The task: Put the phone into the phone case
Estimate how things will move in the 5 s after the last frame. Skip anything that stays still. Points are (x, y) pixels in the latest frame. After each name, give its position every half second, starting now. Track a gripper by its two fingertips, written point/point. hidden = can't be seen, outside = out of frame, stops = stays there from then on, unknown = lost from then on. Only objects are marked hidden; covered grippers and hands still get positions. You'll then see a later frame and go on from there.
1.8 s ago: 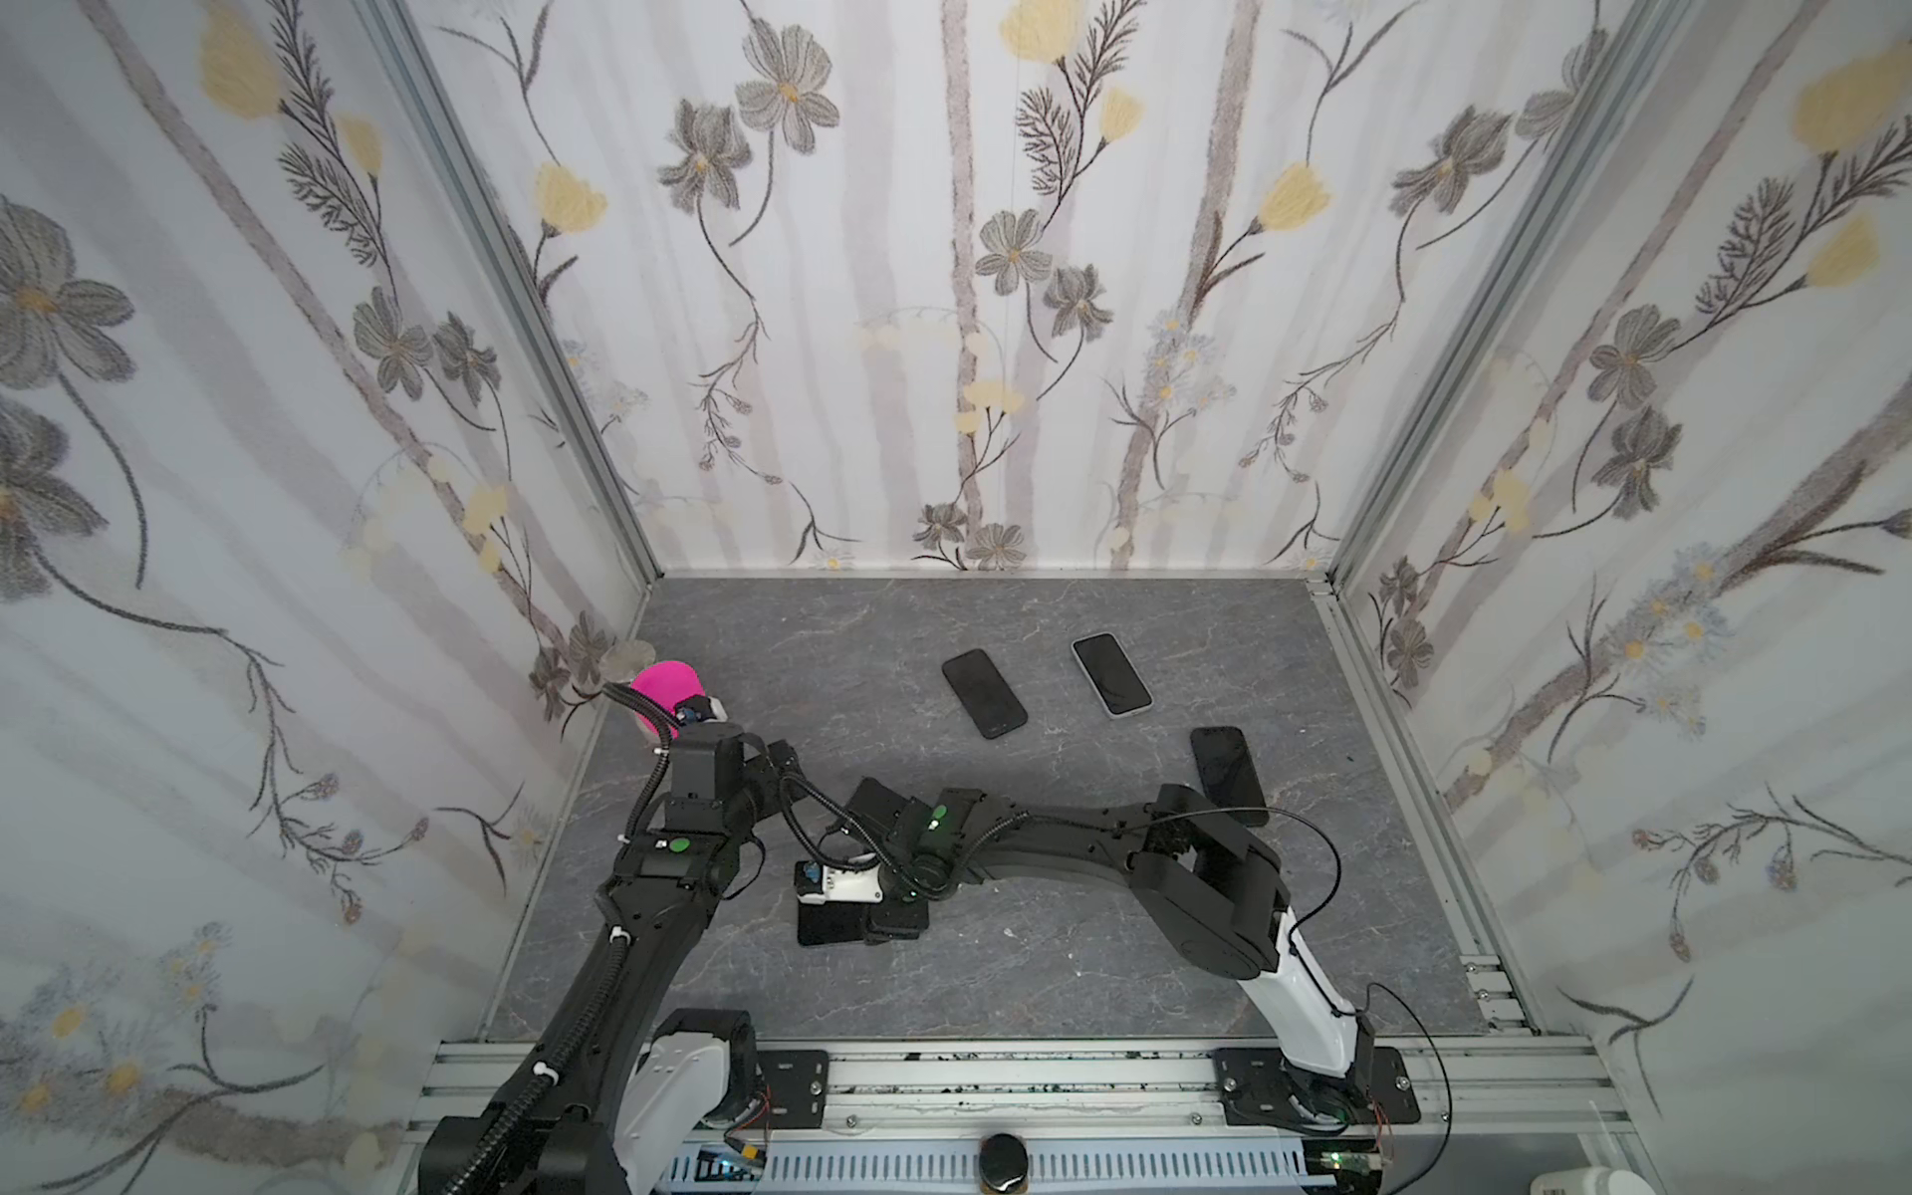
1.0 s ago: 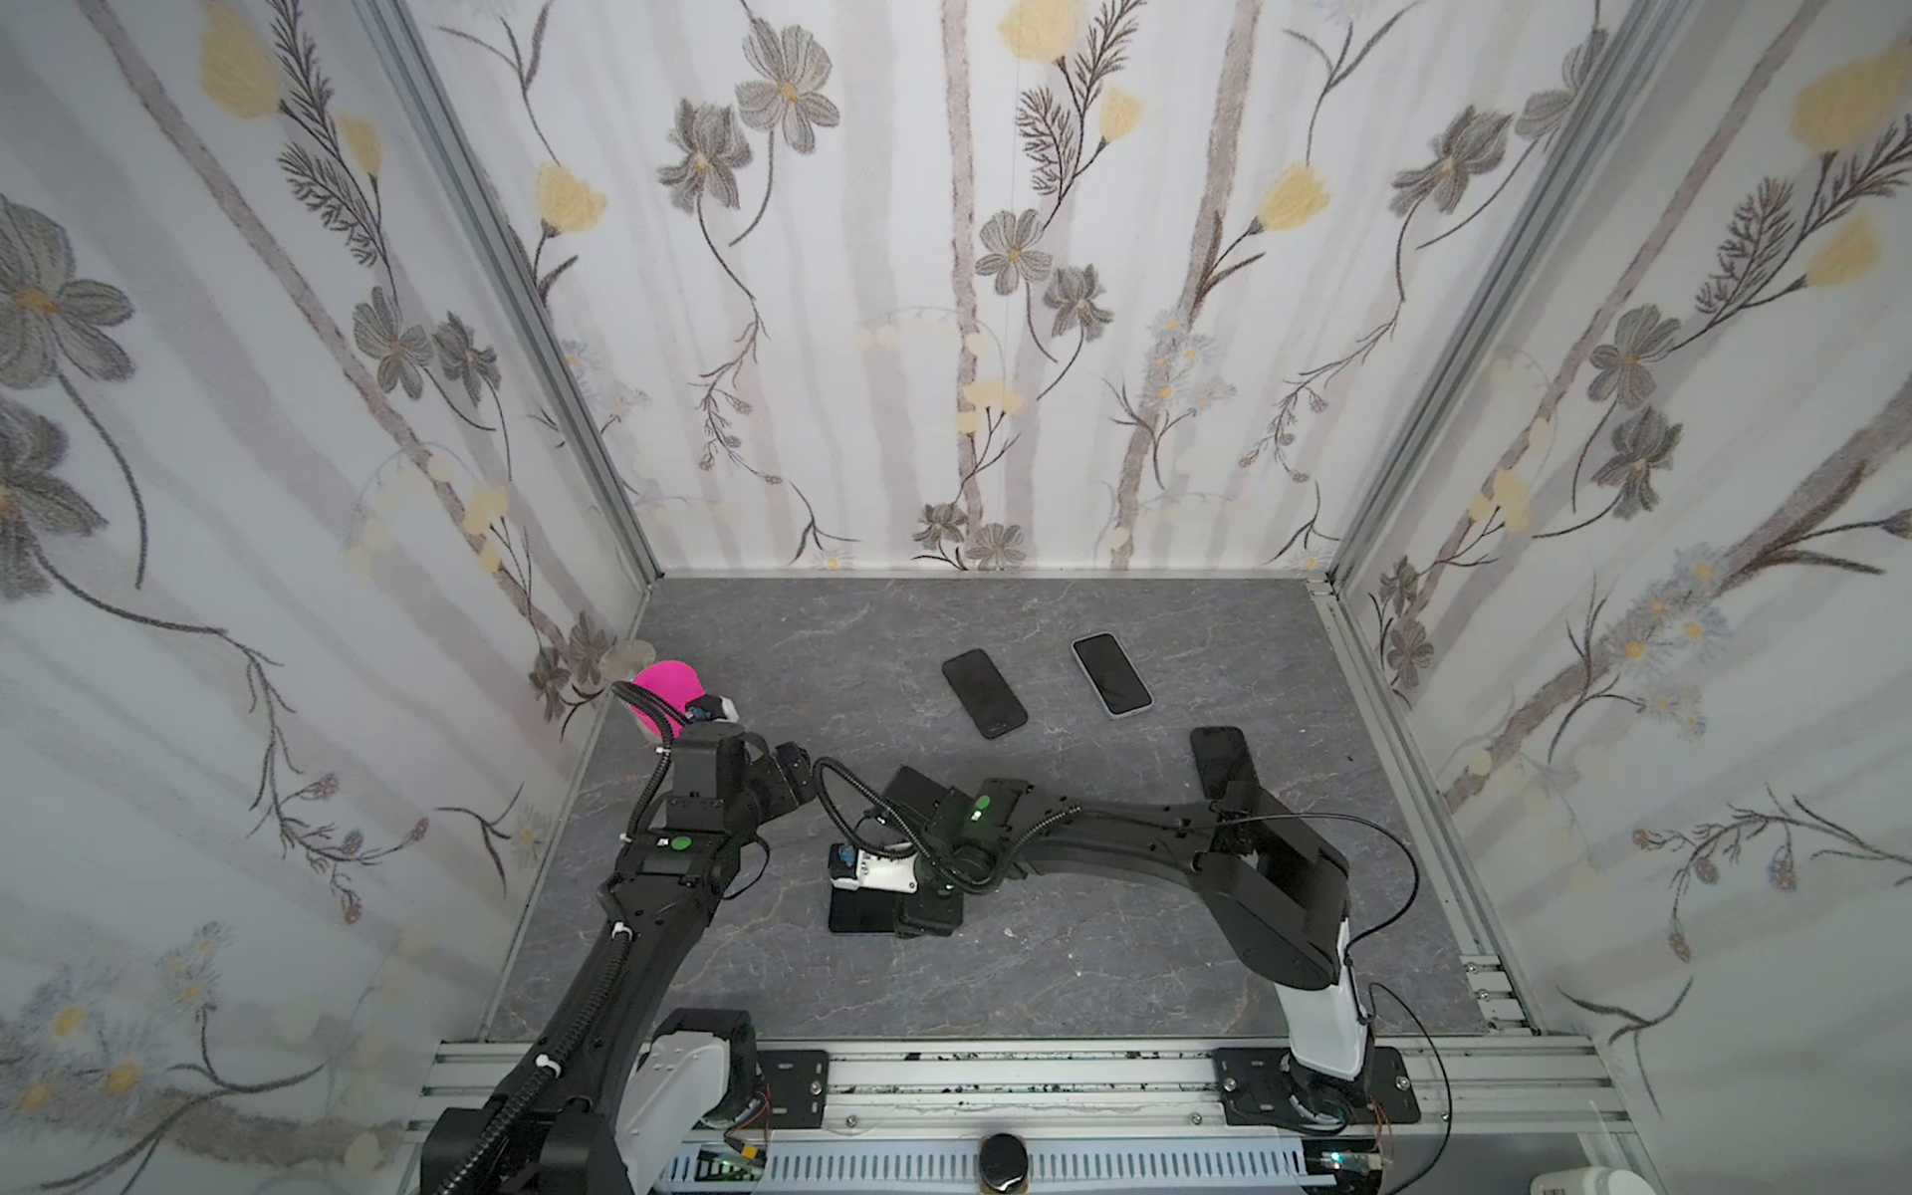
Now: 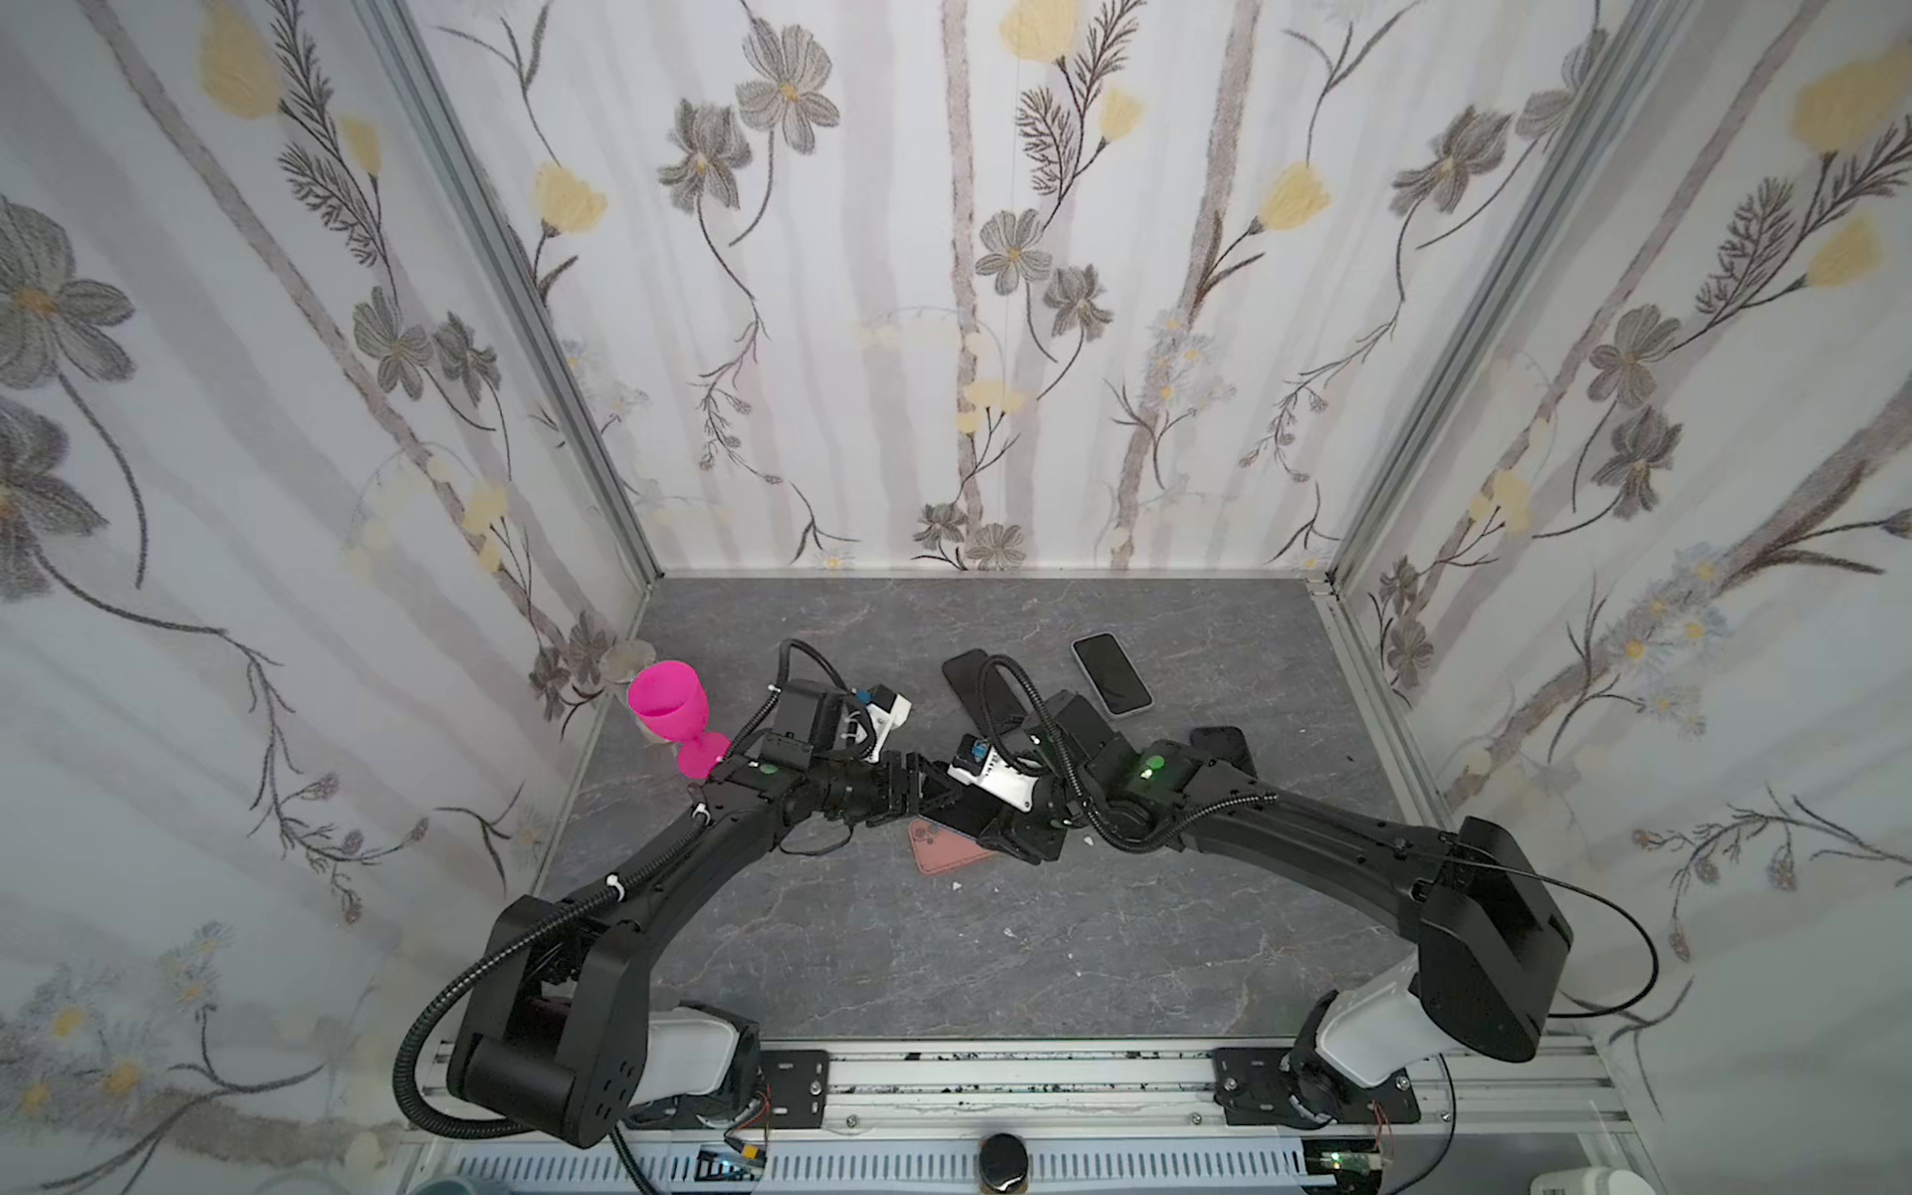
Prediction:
black smartphone: (989, 816) (997, 813) (993, 761) (966, 672) (962, 660) (959, 680) (990, 679) (996, 731) (979, 803) (973, 816) (971, 821)
robot's left gripper: (931, 798)/(959, 790) (960, 799)/(961, 798) (953, 749)/(955, 748) (927, 673)/(928, 674) (918, 670)/(919, 672) (918, 681)/(919, 687) (808, 676)/(859, 662) (861, 801)/(903, 779) (882, 834)/(908, 818) (894, 840)/(917, 824) (912, 845)/(932, 831)
robot's right gripper: (982, 838)/(999, 793) (987, 838)/(1004, 792) (972, 786)/(1015, 716) (1025, 670)/(1076, 628) (1017, 681)/(1032, 646) (1007, 681)/(1007, 677) (1039, 637)/(1041, 635) (1007, 739)/(1009, 739) (993, 798)/(996, 798) stops

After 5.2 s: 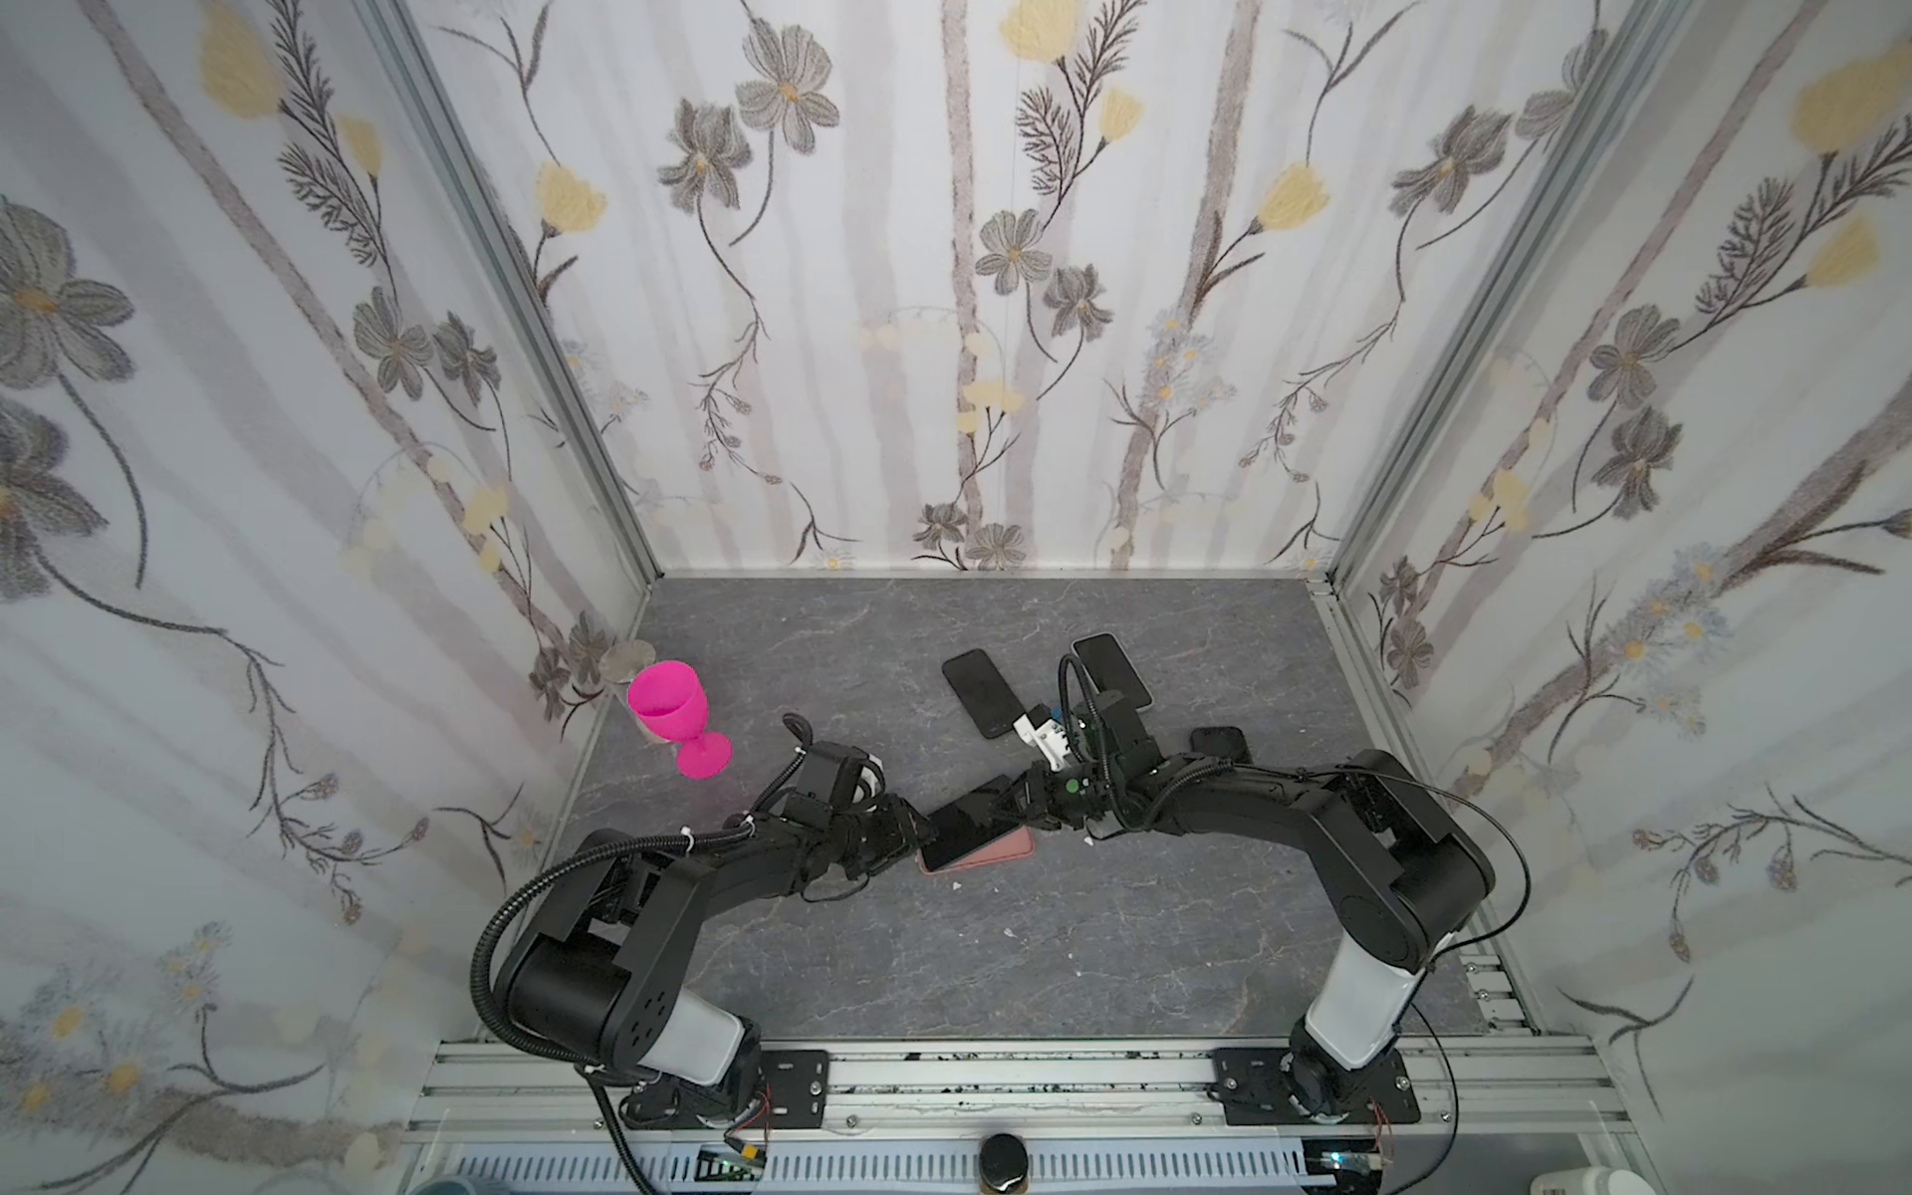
robot's right gripper: (989, 813)/(990, 814) (993, 820)/(996, 822) (999, 810)/(1017, 816) (1019, 812)/(1044, 816) (1034, 832)/(1048, 834) stops

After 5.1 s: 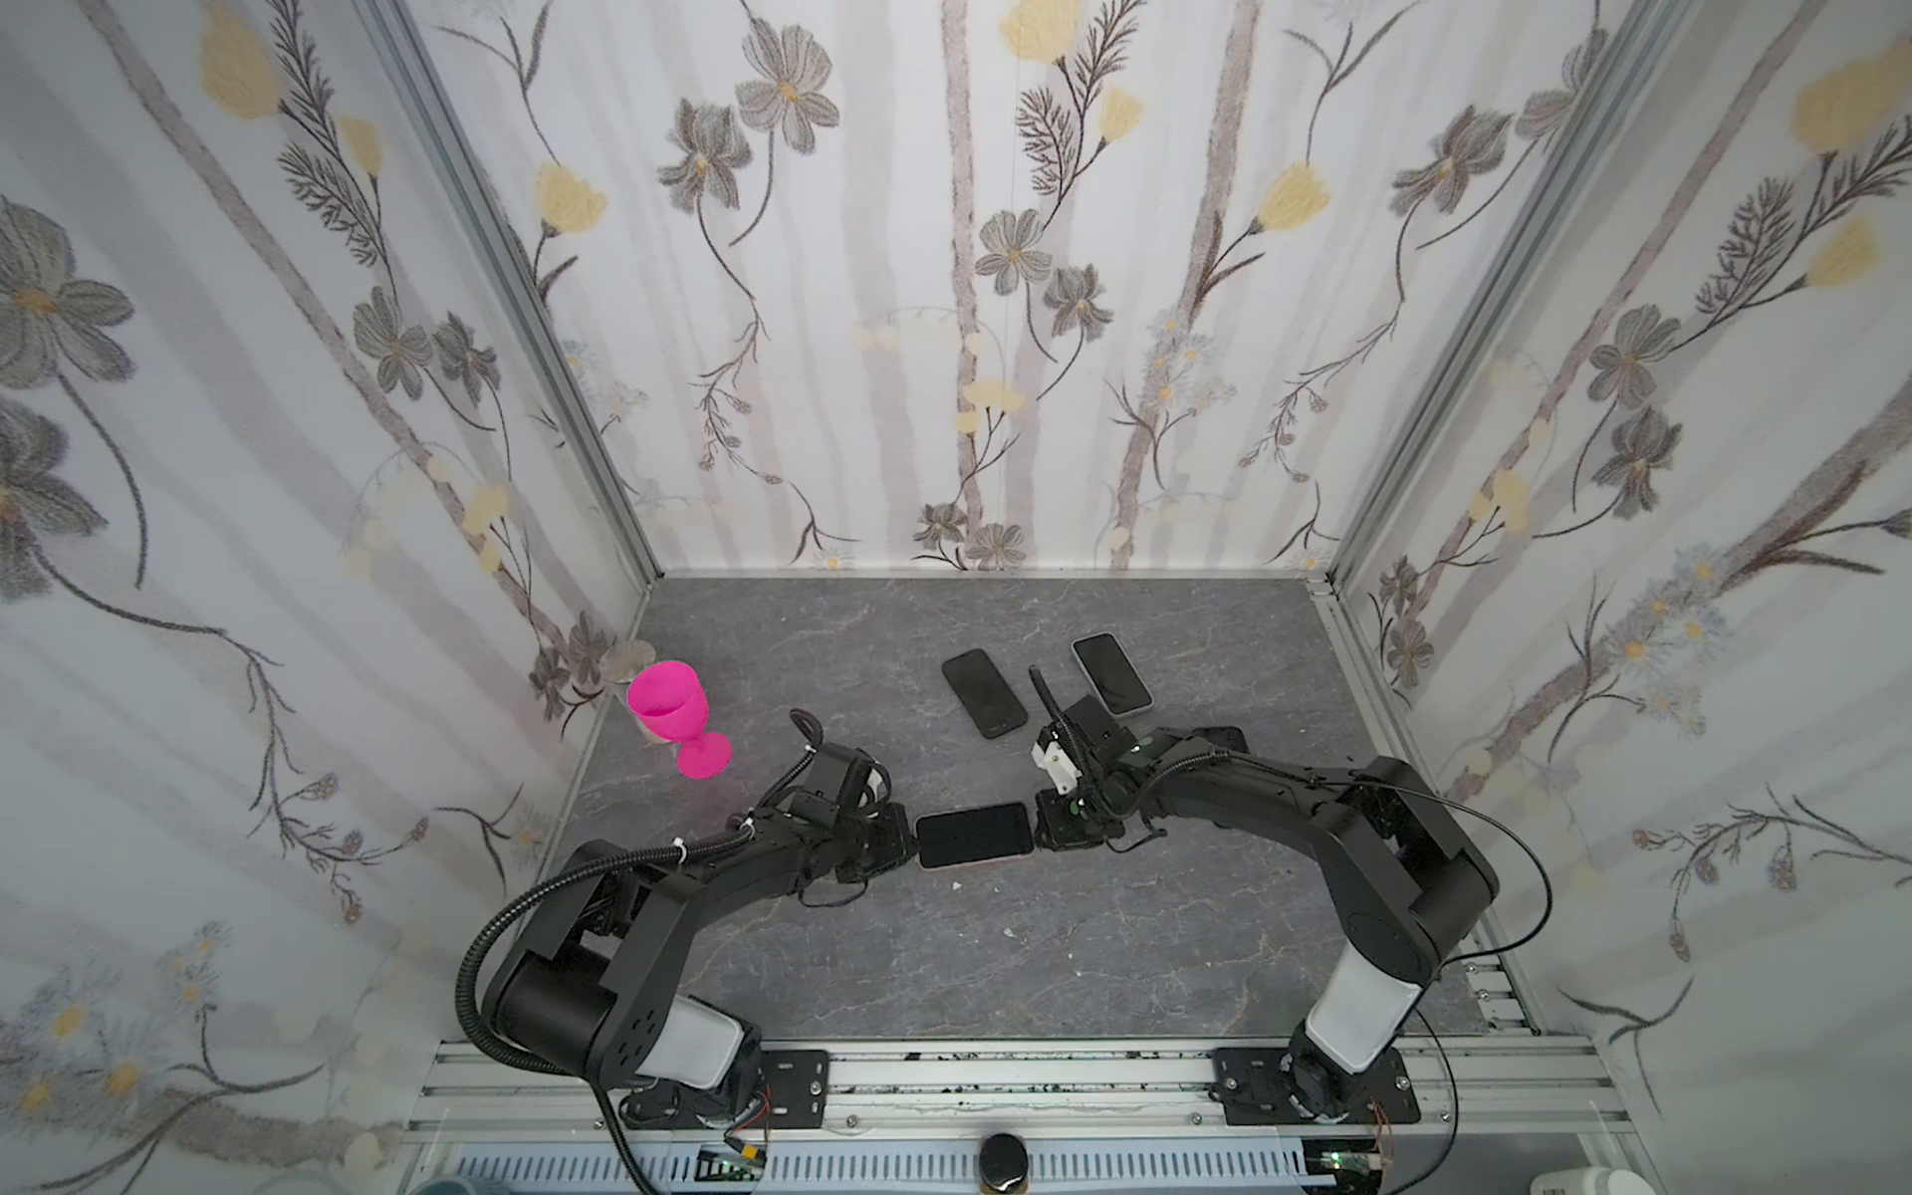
robot's left gripper: (912, 847)/(916, 845) (892, 812)/(903, 807) (884, 808)/(907, 798) (904, 831)/(921, 822) stops
robot's right gripper: (1037, 840)/(1048, 839) (1037, 793)/(1052, 790) (1032, 768)/(1053, 763) (1019, 809)/(1032, 805) stops

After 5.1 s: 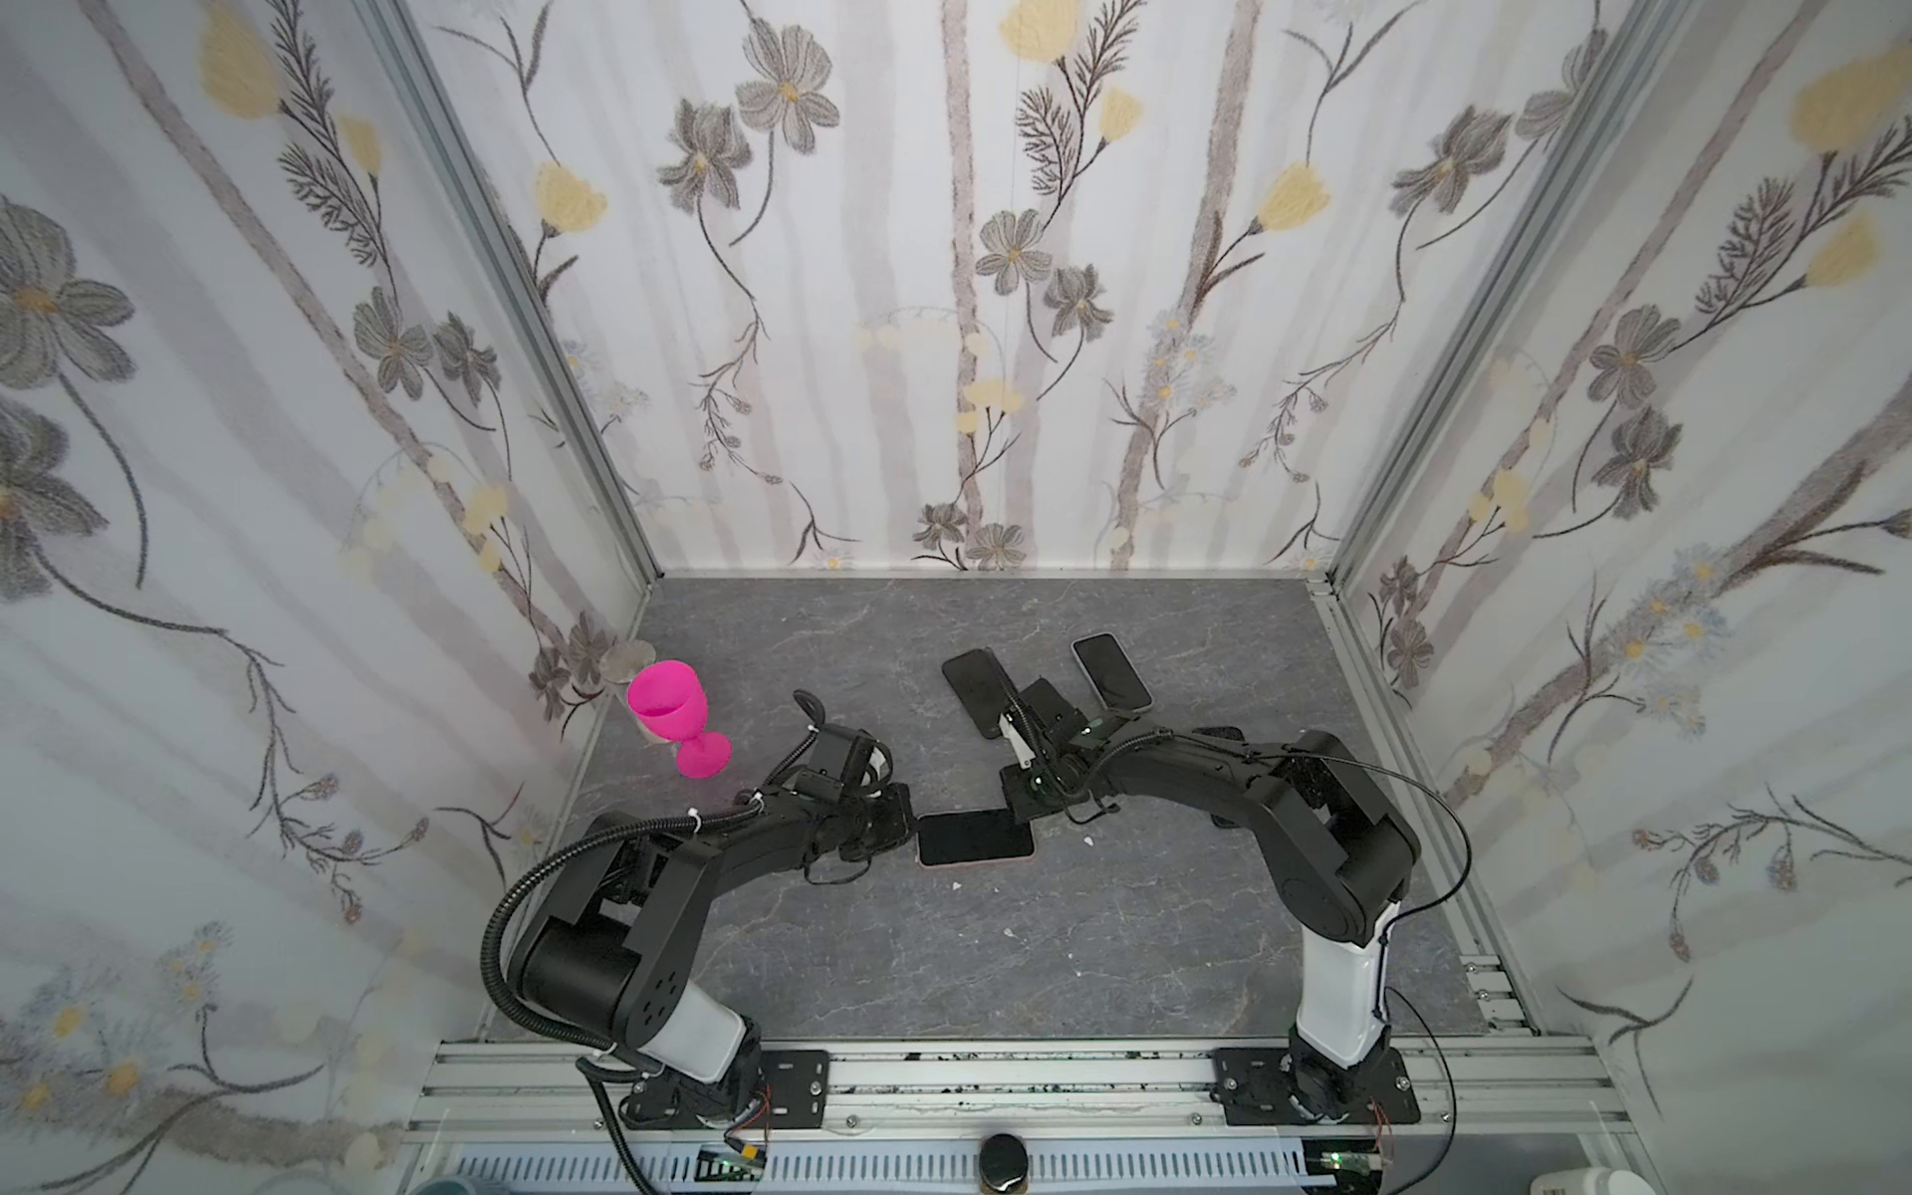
black smartphone: (974, 836) (974, 836) (974, 836) (974, 838) (974, 839) (973, 842) (995, 841) (1055, 830) (1080, 828) stops
pink phone case: (974, 836) (974, 839) (974, 839) (974, 839) (974, 839) (973, 842) (995, 841) (1055, 830) (1080, 828) stops
robot's left gripper: (915, 828)/(916, 828) (914, 817)/(915, 817) (878, 733)/(897, 731) (820, 734)/(876, 752) (798, 743)/(866, 763) (787, 745)/(857, 758) (775, 745)/(845, 755) (761, 746)/(834, 753) (762, 746)/(834, 750) (761, 746)/(834, 750) (733, 721)/(806, 705)
robot's right gripper: (1022, 815)/(1024, 815) (1019, 806)/(1027, 803) (990, 720)/(1016, 699) (970, 782)/(1005, 703) (978, 864)/(986, 789) (979, 880)/(988, 811) (978, 864)/(988, 820) (1044, 848)/(1073, 815) (1061, 841)/(1107, 826) (1058, 828)/(1115, 814) (1163, 694)/(1236, 696)

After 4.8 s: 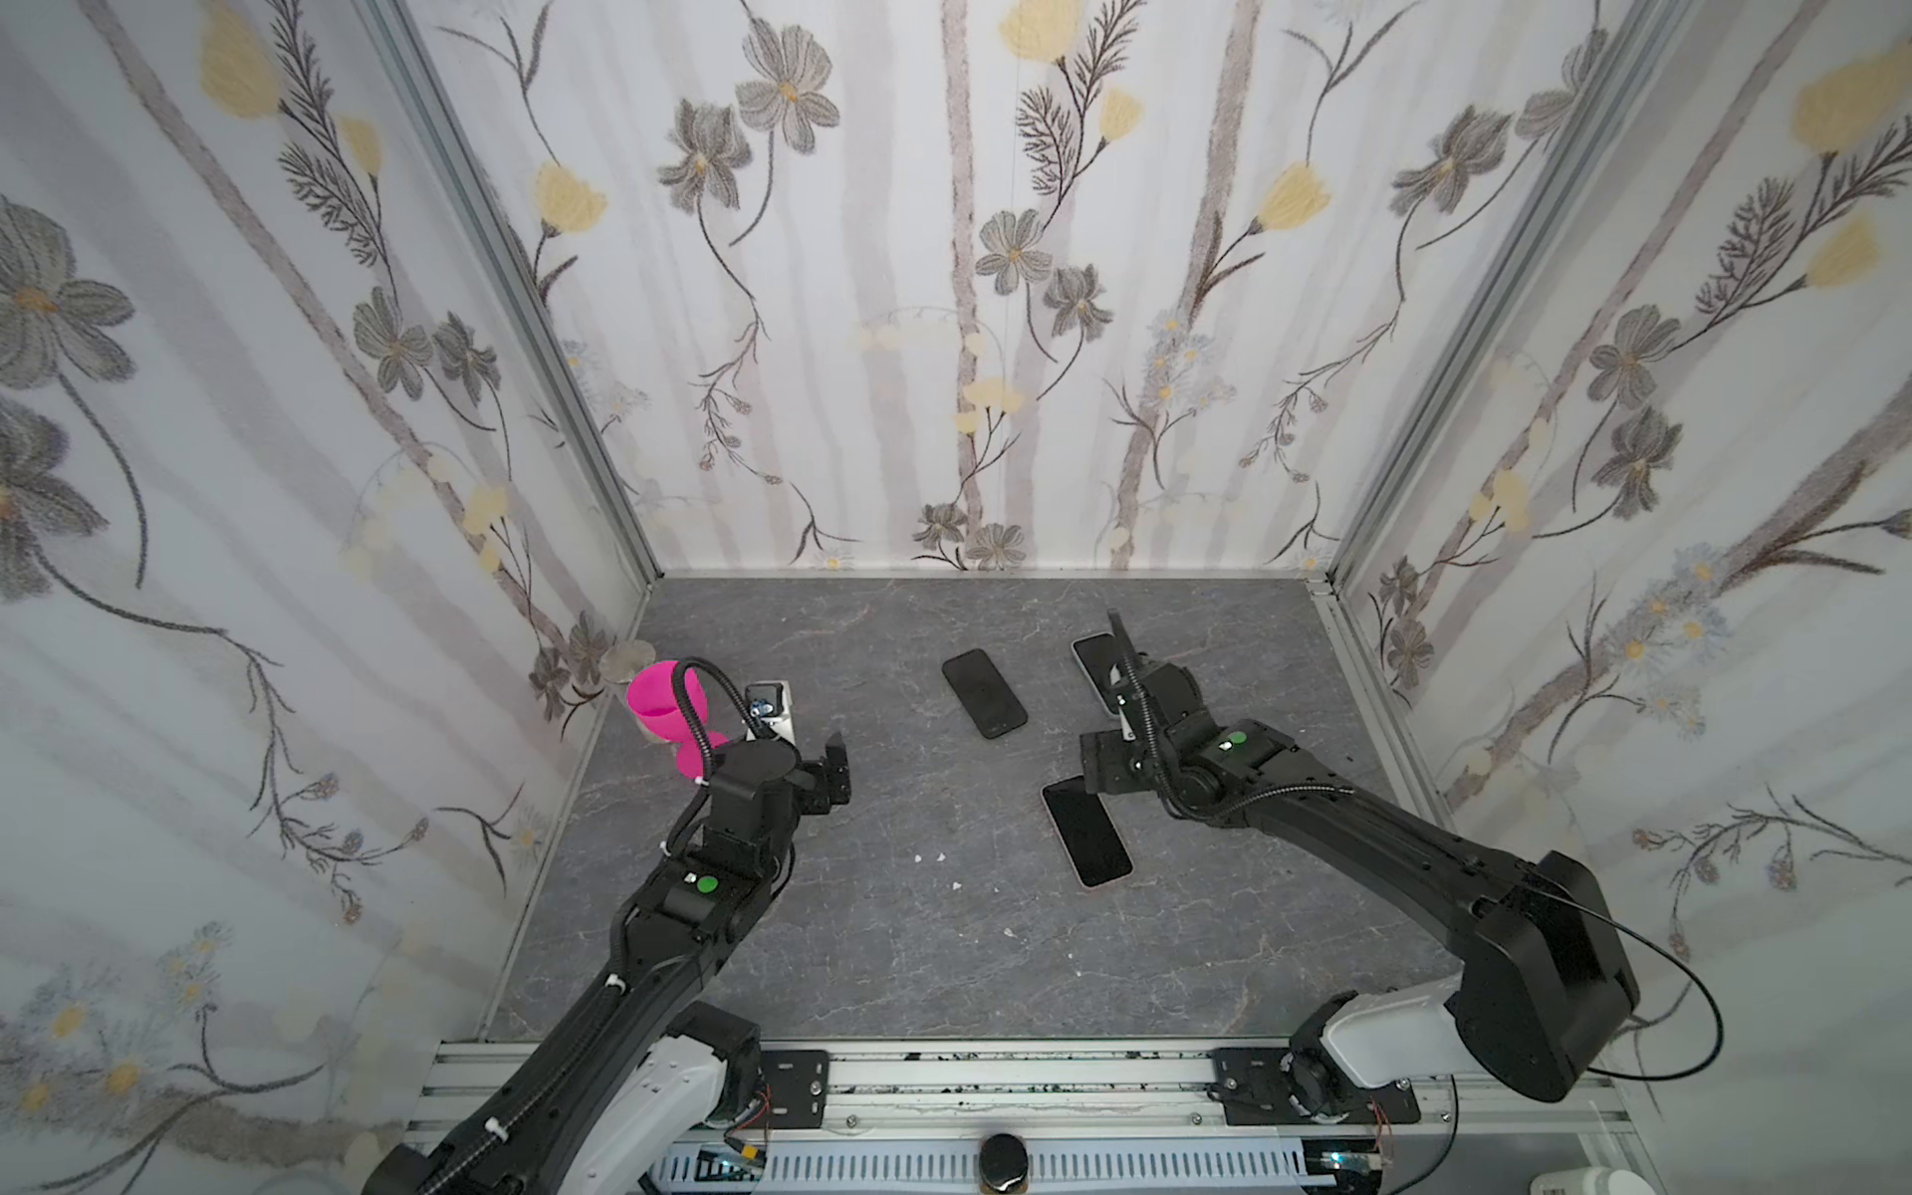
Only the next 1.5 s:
robot's left gripper: (757, 738)/(833, 736) (708, 722)/(782, 703) (709, 731)/(782, 715) (709, 736)/(781, 720)
robot's right gripper: (1084, 757)/(1147, 749) (1248, 709)/(1328, 718) (1212, 738)/(1284, 736) (1239, 723)/(1313, 732)

